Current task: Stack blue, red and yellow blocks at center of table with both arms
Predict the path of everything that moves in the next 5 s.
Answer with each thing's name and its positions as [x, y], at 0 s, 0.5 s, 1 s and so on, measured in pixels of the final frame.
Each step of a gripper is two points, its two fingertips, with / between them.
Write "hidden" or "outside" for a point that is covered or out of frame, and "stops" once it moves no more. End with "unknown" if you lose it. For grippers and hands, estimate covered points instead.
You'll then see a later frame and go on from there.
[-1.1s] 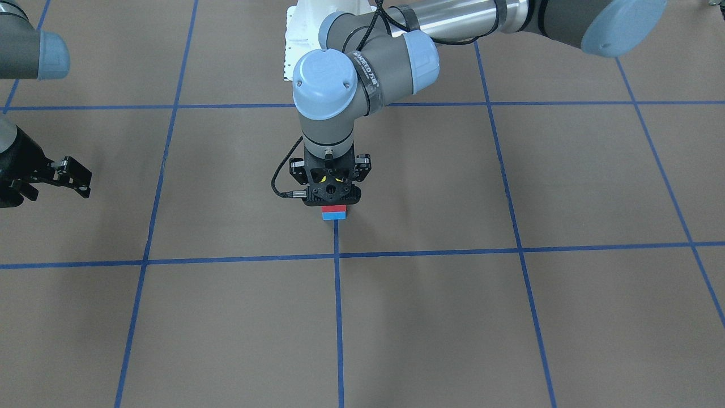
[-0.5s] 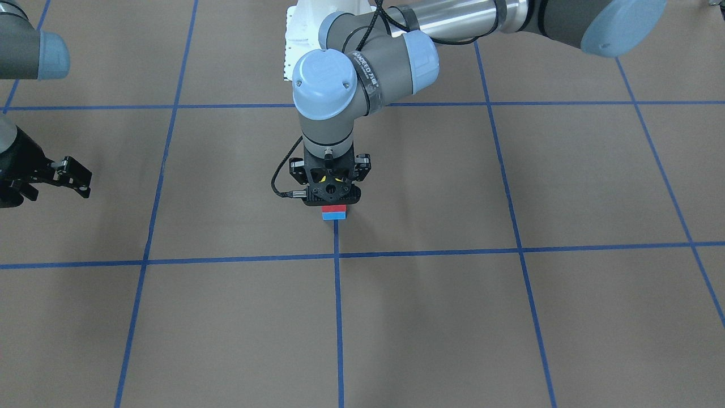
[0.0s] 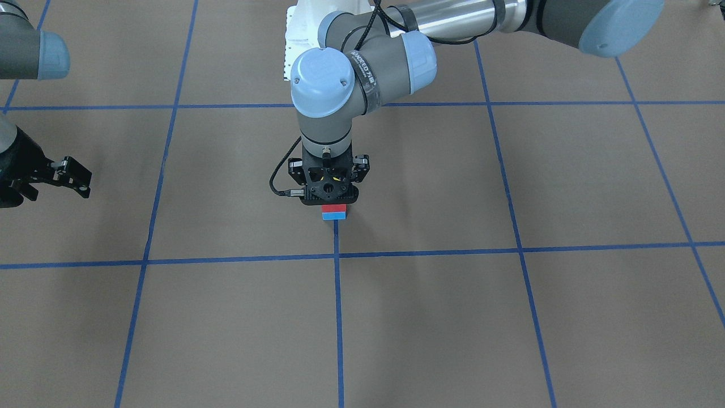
robot's left gripper: [345, 189]/[317, 190] [353, 186]/[309, 187] [385, 165]/[339, 163] [513, 139]/[467, 131] [650, 142]/[604, 131] outside/[690, 135] outside/[715, 134] outside/[719, 133] outside/[712, 128] stops
robot's right gripper: [88, 195]/[39, 197] [87, 195]/[39, 198] [87, 196]/[38, 198] [62, 195]/[13, 198] [2, 180]/outside outside outside stops

